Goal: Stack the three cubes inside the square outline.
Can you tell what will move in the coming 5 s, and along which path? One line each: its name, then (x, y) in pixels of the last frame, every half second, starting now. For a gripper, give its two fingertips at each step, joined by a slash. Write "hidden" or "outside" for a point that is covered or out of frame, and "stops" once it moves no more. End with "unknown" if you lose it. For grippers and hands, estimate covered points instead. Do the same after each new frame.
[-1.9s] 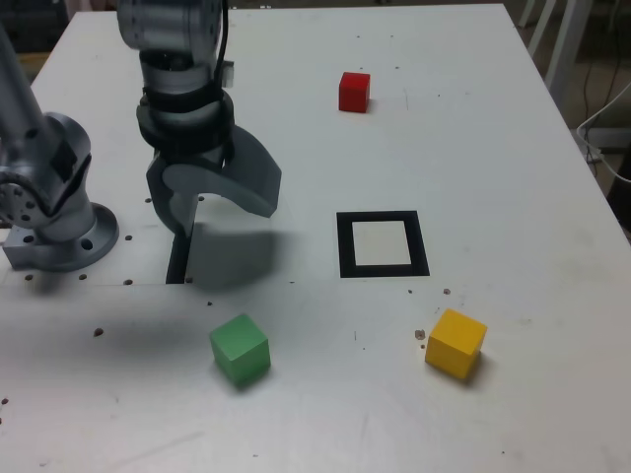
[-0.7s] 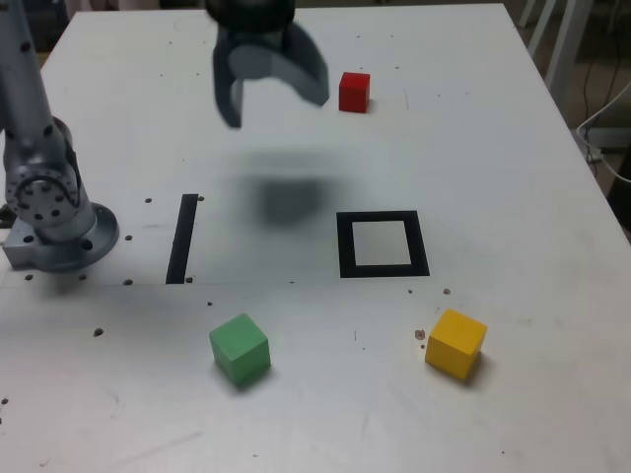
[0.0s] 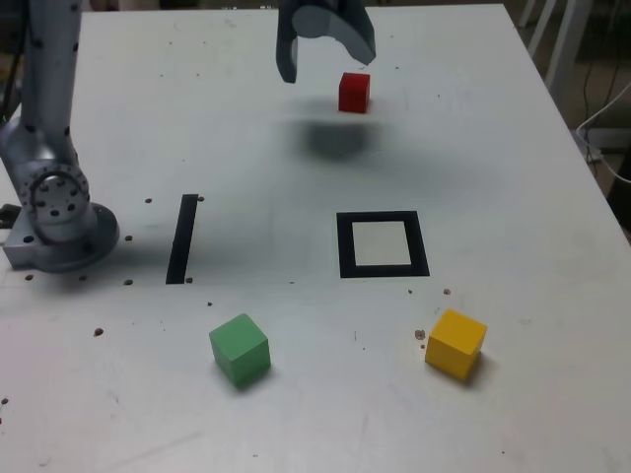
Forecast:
red cube: (355, 92) (355, 92) (355, 92) (355, 92) (349, 92) (352, 87) (348, 85) (348, 116) (356, 166) (371, 204) (382, 213)
gripper: (366, 80)/(297, 72) (381, 91)/(321, 81) (384, 102)/(331, 92) (375, 105)/(334, 98) (367, 115)/(337, 110) (367, 112)/(341, 108) (367, 106)/(337, 102) (365, 138)/(332, 135) (373, 199)/(337, 197) (392, 231)/(358, 229) (402, 239)/(370, 237)

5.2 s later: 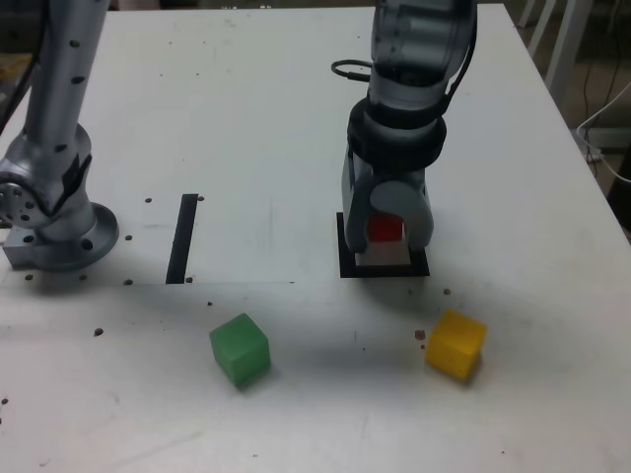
red cube: (385, 217) (381, 220) (381, 224) stops
gripper: (403, 242)/(369, 240) (407, 245)/(364, 243) (443, 244)/(360, 240) (437, 230)/(351, 229) (433, 230)/(346, 227) (471, 224)/(373, 219) (506, 293)/(405, 259) (500, 348)/(409, 298) (489, 358)/(411, 318) (487, 371)/(418, 336) (462, 369)/(420, 348)

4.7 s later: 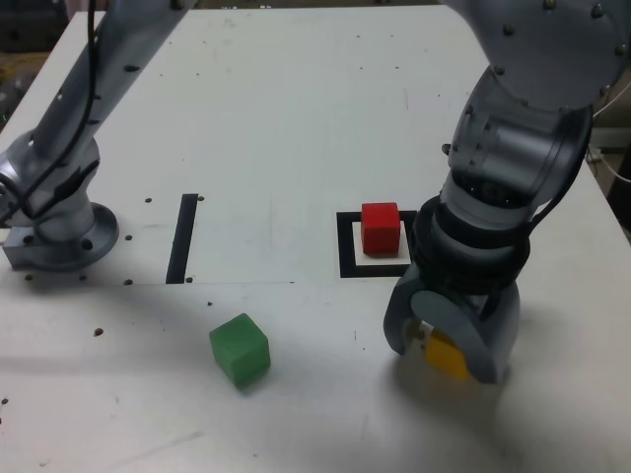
yellow cube: (456, 344) (440, 341) (425, 279) (410, 216) (395, 185) (386, 181) (382, 190) (384, 193) stops
gripper: (479, 373)/(420, 342) (454, 363)/(423, 348) (454, 345)/(430, 333) (422, 236)/(397, 230) (399, 199)/(375, 196) (393, 194)/(371, 192) (387, 205)/(365, 202) (403, 211)/(369, 207) (426, 219)/(362, 210) (446, 217)/(360, 206) (442, 201)/(350, 191)

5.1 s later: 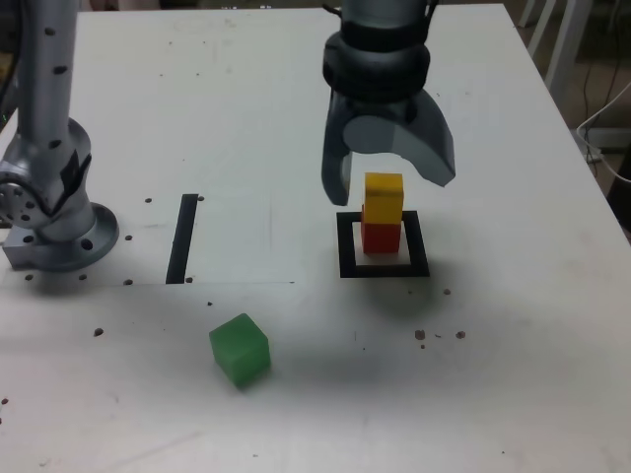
green cube: (241, 349) (241, 349) (241, 349) (241, 349) (241, 349) (241, 349) (241, 349) (243, 349) (242, 347) (254, 313) (275, 258)
gripper: (440, 201)/(347, 189) (370, 229)/(275, 203) (319, 258)/(217, 241) (266, 266)/(165, 275) (268, 313)/(169, 331) (285, 361)/(194, 379) (284, 362)/(210, 379) (286, 343)/(220, 364) (264, 348)/(222, 362) (240, 339)/(213, 347) (285, 288)/(256, 293)

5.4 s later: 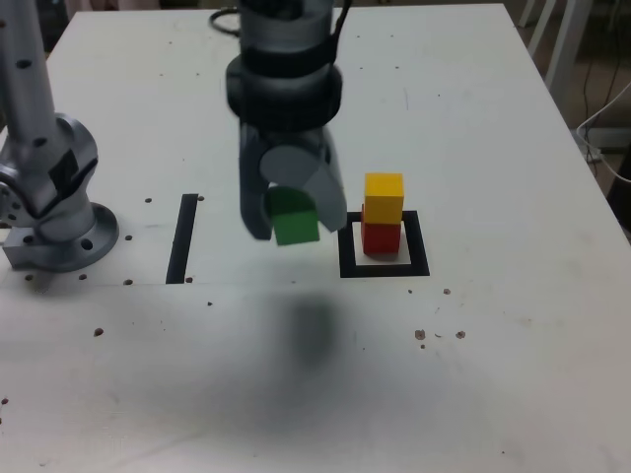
green cube: (293, 214) (334, 172) (363, 156) (380, 158) (387, 164) (383, 170) stops
gripper: (309, 223)/(280, 223) (360, 180)/(332, 179) (377, 169)/(351, 169) (387, 171)/(361, 171) (401, 176)/(367, 177) (420, 183)/(357, 183) (445, 174)/(357, 175) (442, 171)/(347, 172) (410, 153)/(315, 153) (295, 169)/(203, 164) (253, 200)/(164, 191)

